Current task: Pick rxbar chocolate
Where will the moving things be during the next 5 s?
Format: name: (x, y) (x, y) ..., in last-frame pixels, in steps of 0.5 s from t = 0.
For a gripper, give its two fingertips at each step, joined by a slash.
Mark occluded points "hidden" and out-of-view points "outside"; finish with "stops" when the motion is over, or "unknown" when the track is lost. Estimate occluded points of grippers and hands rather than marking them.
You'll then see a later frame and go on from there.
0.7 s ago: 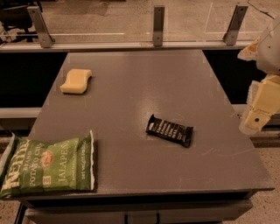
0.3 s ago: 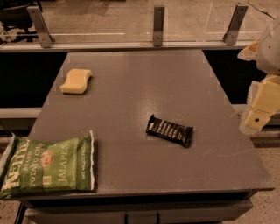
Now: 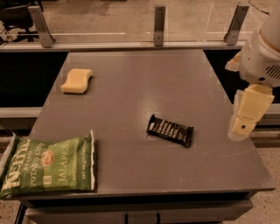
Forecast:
black chocolate RXBAR: (170, 131) (170, 131) (170, 131) (170, 131) (170, 131) (170, 131) (170, 131) (170, 131) (168, 136) (167, 136) (169, 120)
robot gripper with yellow fingers: (237, 138)/(227, 67) (210, 152)/(207, 84) (200, 157)/(201, 90) (196, 157)/(199, 91) (187, 154)/(192, 90) (177, 157)/(183, 95) (175, 161)/(180, 100) (174, 163)/(179, 106) (175, 159)/(178, 117) (175, 147)/(177, 126) (177, 129)/(179, 115)

